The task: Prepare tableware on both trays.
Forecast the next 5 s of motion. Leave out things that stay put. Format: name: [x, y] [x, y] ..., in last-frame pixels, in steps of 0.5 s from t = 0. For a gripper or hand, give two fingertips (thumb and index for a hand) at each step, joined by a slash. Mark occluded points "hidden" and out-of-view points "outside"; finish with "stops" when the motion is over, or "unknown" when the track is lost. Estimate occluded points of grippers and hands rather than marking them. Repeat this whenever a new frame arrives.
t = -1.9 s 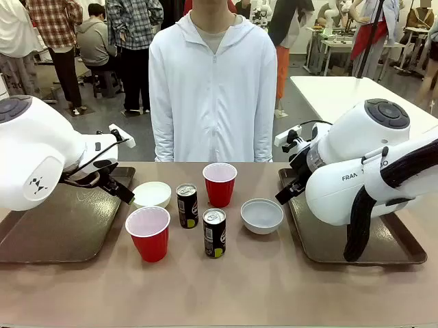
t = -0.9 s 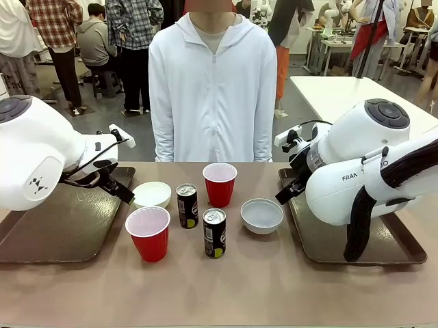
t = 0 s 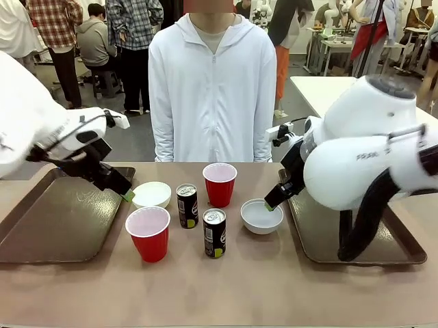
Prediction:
black soda can: [188, 206] [188, 206] [188, 206] [188, 206] [188, 206] [188, 206] [188, 206] [188, 206] [189, 194] [196, 133] [198, 88]
hand on the left: outside outside outside outside outside outside [183, 156]/[178, 164] [199, 178]/[178, 186] [200, 186]/[183, 192] [203, 119]/[200, 136] [203, 69]/[209, 93]
robot's left gripper: [130, 198]/[107, 187] [112, 201]/[88, 191] [96, 149]/[76, 152] [11, 110]/[10, 130] outside outside outside stops
robot's right gripper: [293, 193]/[269, 207] [307, 190]/[279, 203] [323, 147]/[299, 147] [392, 132]/[382, 117] outside outside outside outside outside outside outside

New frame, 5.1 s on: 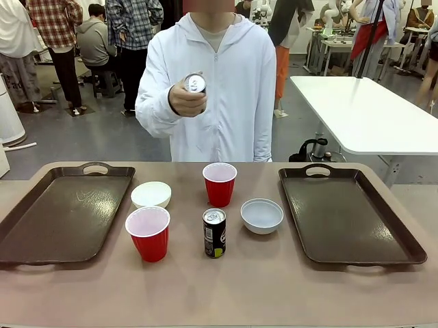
black soda can: [196, 91] [128, 139] [70, 169] [47, 180] stops
red plastic cup: [220, 184] [220, 184] [220, 184] [220, 184] [220, 184] [220, 184] [220, 184] [220, 184] [220, 184] [218, 182] [209, 100]
grey bowl: [262, 216] [262, 216] [262, 216] [262, 216] [262, 216] [262, 216] [262, 216] [262, 216] [262, 215] [294, 202] [349, 198]
hand on the left: [201, 72]/[205, 95] [136, 123]/[119, 133] [76, 160]/[54, 159] [59, 161]/[40, 159] outside outside outside outside outside outside outside
hand on the right: outside outside outside outside outside outside outside outside [229, 166]/[245, 183] [211, 179]/[229, 193] [205, 99]/[202, 119]
robot's right gripper: outside [415, 178]/[381, 163] [319, 174]/[285, 168] [316, 186]/[283, 182] [315, 180]/[282, 175] [296, 202]/[264, 203] [283, 208]/[272, 209] [281, 211]/[273, 211] [282, 210]/[281, 210] [317, 196]/[316, 196] [372, 199]/[371, 199]

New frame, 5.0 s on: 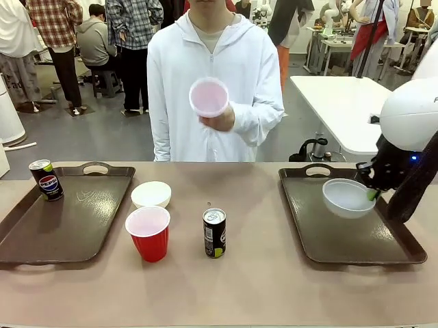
red plastic cup: [209, 100] [213, 96] [299, 153] [310, 162] [322, 171] [331, 178] stops
grey bowl: [349, 198] [352, 202] [341, 204] [340, 207] [338, 209] [337, 212] [335, 220] stops
hand on the left: outside outside outside outside outside outside outside outside outside [174, 148]/[171, 156] [149, 172]/[128, 187]
hand on the right: [205, 99]/[202, 119] [207, 96]/[212, 113] [290, 141]/[313, 159] outside outside outside outside outside outside outside outside
robot's right gripper: [372, 199]/[371, 199] [374, 204]/[373, 204] [363, 207]/[362, 206] [377, 221]/[376, 221] [377, 213]/[376, 213] [357, 216]/[356, 216] [370, 218]/[341, 215] [375, 200]/[347, 197] [395, 201]/[354, 198] stops

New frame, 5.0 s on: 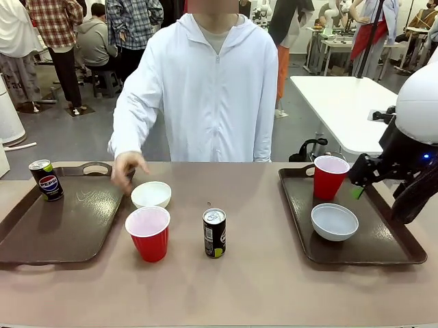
red plastic cup: [149, 233] [153, 234] [152, 228] [183, 100] [203, 58] [147, 116] [64, 181] [51, 197] stops
hand on the left: [149, 172]/[128, 187] [162, 212]/[133, 236] [164, 215]/[134, 241] [185, 89]/[190, 122] [186, 59]/[215, 68] [154, 109]/[140, 118] [86, 175]/[52, 176] [101, 182]/[82, 179] [160, 156]/[155, 160] outside outside
robot's left gripper: outside outside [18, 130]/outside [70, 141]/[27, 142] [104, 166]/[70, 163] [87, 178]/[59, 174] [1, 205]/outside [16, 193]/outside [79, 161]/[48, 160] [119, 159]/[89, 157] [138, 174]/[110, 171]
robot's right gripper: [396, 200]/[356, 196] outside/[426, 207] outside outside outside stops

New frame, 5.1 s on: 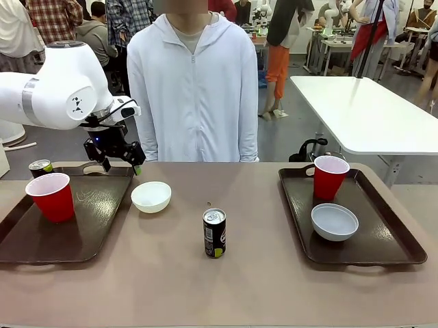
black soda can: [214, 233] [214, 233] [214, 233] [214, 233] [214, 233] [209, 117] [211, 79] [295, 156] [311, 177] [311, 184] [311, 191]
white bowl: [151, 197] [151, 197] [151, 197] [151, 197] [151, 197] [155, 196] [148, 189] [116, 195] [101, 206] [90, 219] [79, 232]
hand on the right: outside outside [246, 143]/[249, 151] [236, 163]/[241, 174] [210, 208]/[214, 234] [212, 104]/[205, 117] [213, 67]/[203, 72] [288, 135]/[296, 147] outside outside outside
robot's left gripper: [138, 174]/[110, 170] [137, 174]/[109, 171] [147, 185]/[120, 181] [151, 192]/[129, 188] [145, 193]/[135, 192] [141, 197]/[140, 197] [131, 188]/[130, 188] [102, 190]/[101, 190] [66, 212]/[64, 212] [63, 225]/[61, 225] [69, 233]/[58, 232]

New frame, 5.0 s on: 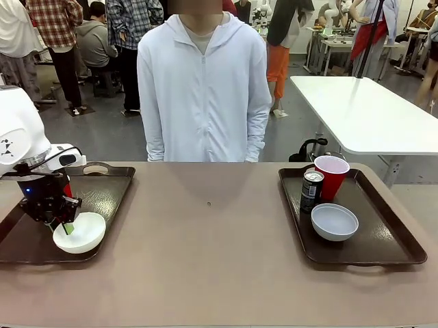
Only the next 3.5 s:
robot's left gripper: [69, 233]/[58, 232] [71, 221]/[43, 219] [54, 199]/[17, 198] [58, 203]/[21, 201] [58, 203]/[21, 201] [49, 167]/[20, 172] [3, 162]/outside outside

